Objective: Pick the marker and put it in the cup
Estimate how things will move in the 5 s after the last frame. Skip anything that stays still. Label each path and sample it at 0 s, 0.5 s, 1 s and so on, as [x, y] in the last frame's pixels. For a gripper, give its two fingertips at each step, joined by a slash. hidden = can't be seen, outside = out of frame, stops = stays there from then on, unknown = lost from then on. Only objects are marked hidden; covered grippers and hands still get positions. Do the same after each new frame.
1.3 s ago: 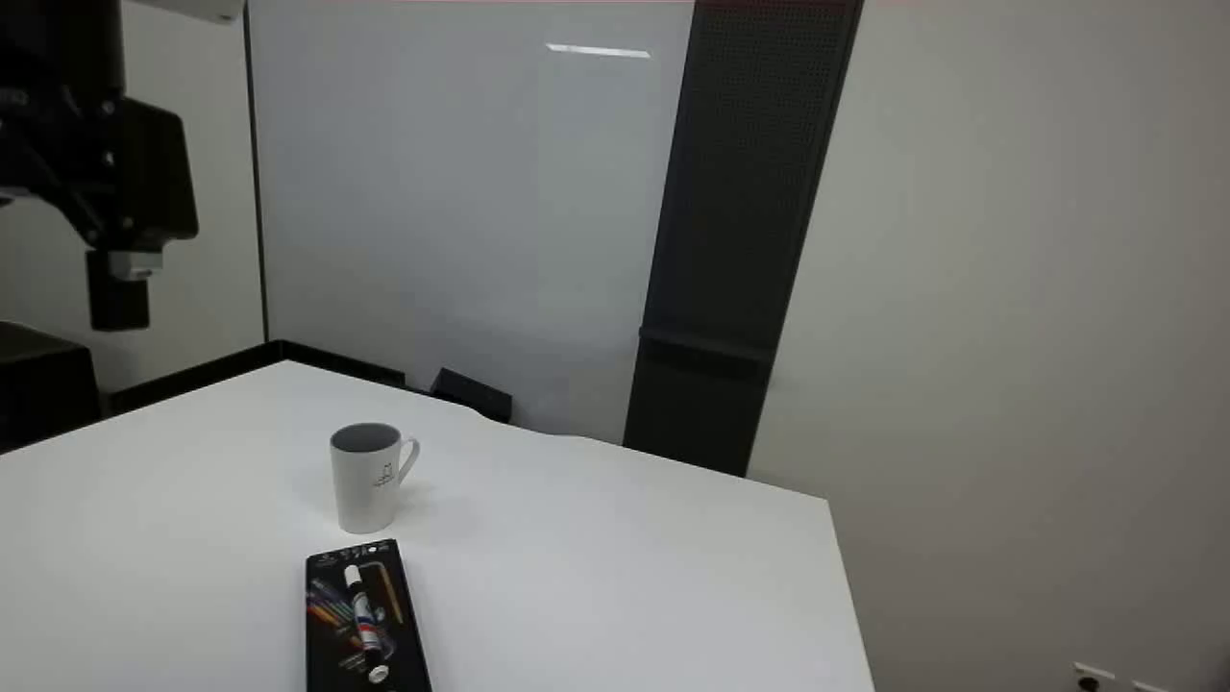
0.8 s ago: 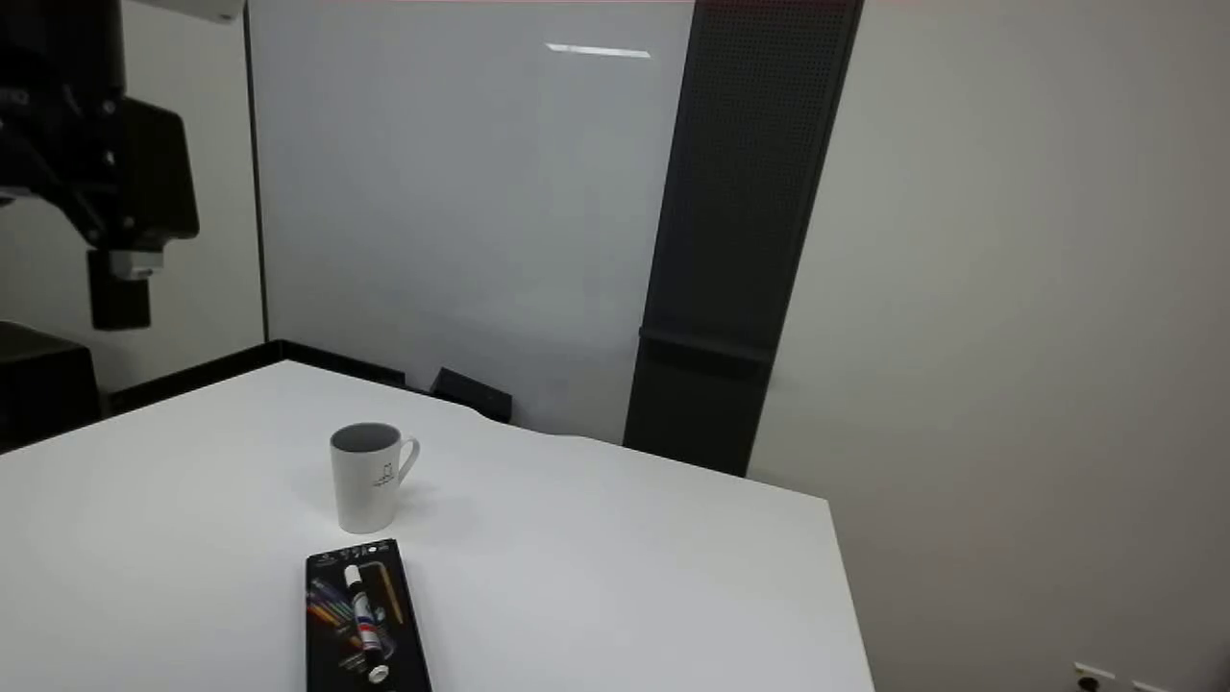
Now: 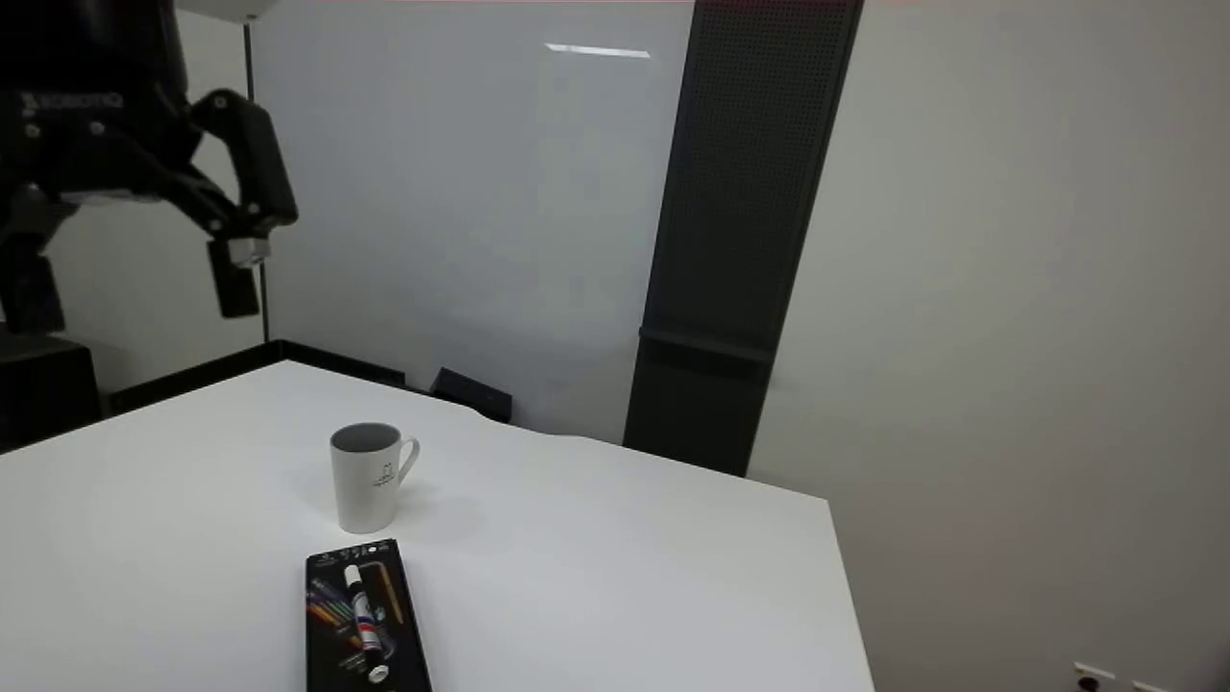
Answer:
gripper: [240, 313]/[55, 328] [428, 324]/[284, 350] [449, 349]/[329, 385] [449, 349]/[329, 386] [432, 359]/[321, 399] [399, 442]/[305, 481] [413, 475]/[329, 507] [423, 510]/[338, 538] [414, 524]/[330, 551] [404, 534]/[320, 563] [400, 555]/[314, 584]

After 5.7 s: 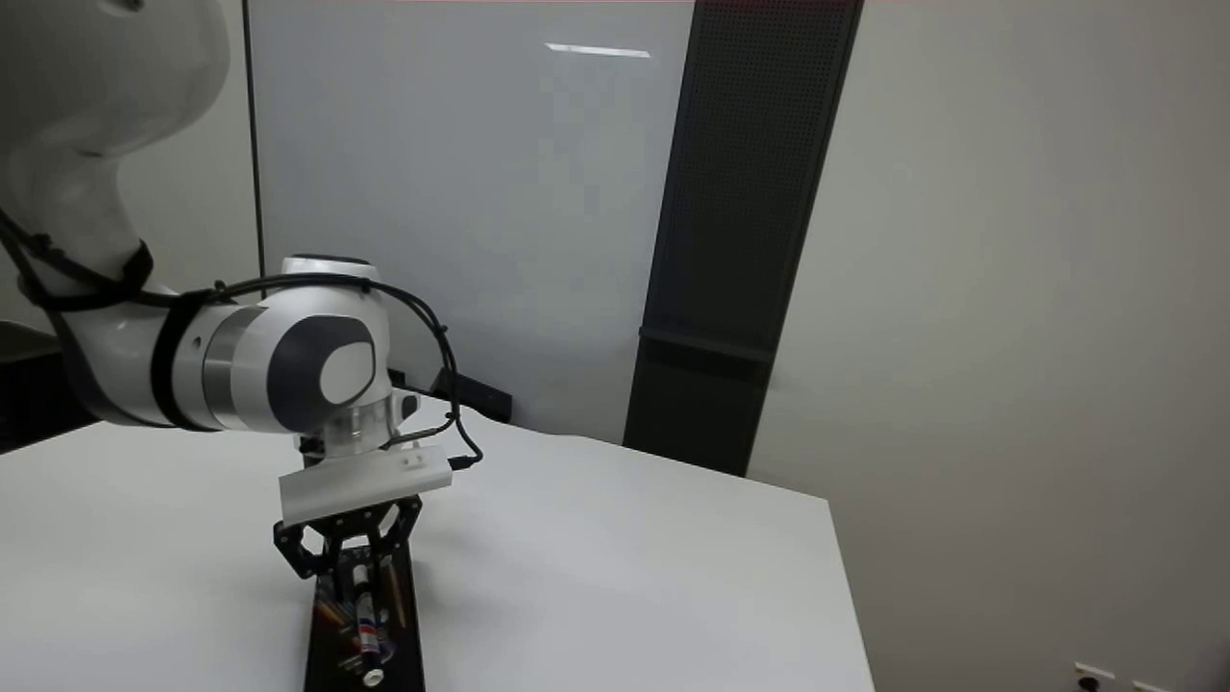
black and white marker: [367, 625] [367, 618] [401, 503] [415, 391] [402, 323] [368, 323] [359, 348] [350, 355] [347, 373] [353, 394] [355, 409]
gripper: [379, 580]/[338, 594] [373, 580]/[347, 588] [391, 477]/[367, 485] [398, 352]/[377, 358] [385, 280]/[365, 284] [359, 275]/[339, 277] [355, 304]/[337, 305] [341, 309]/[324, 311] [340, 335]/[324, 338] [347, 357]/[332, 360] [353, 378]/[338, 381]

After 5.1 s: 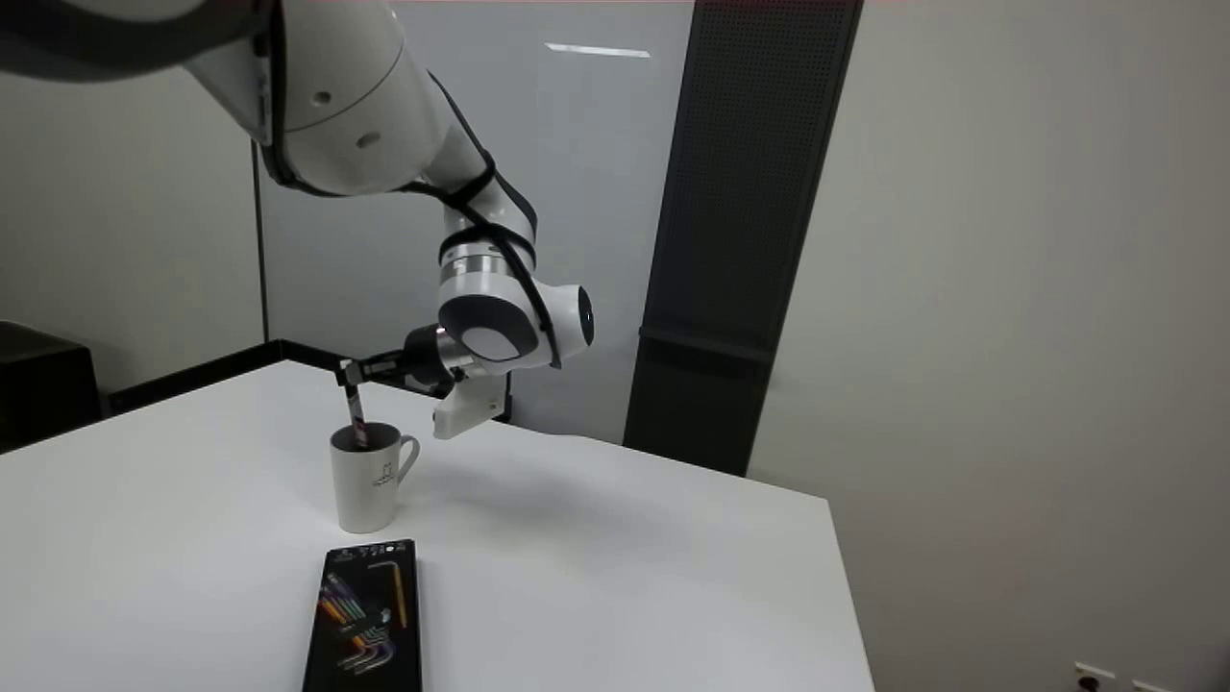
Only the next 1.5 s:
black and white marker: [356, 411] [369, 463] stops
gripper: [355, 378]/[337, 382] [370, 358]/[333, 368] [395, 322]/[354, 343] [399, 307]/[377, 331]

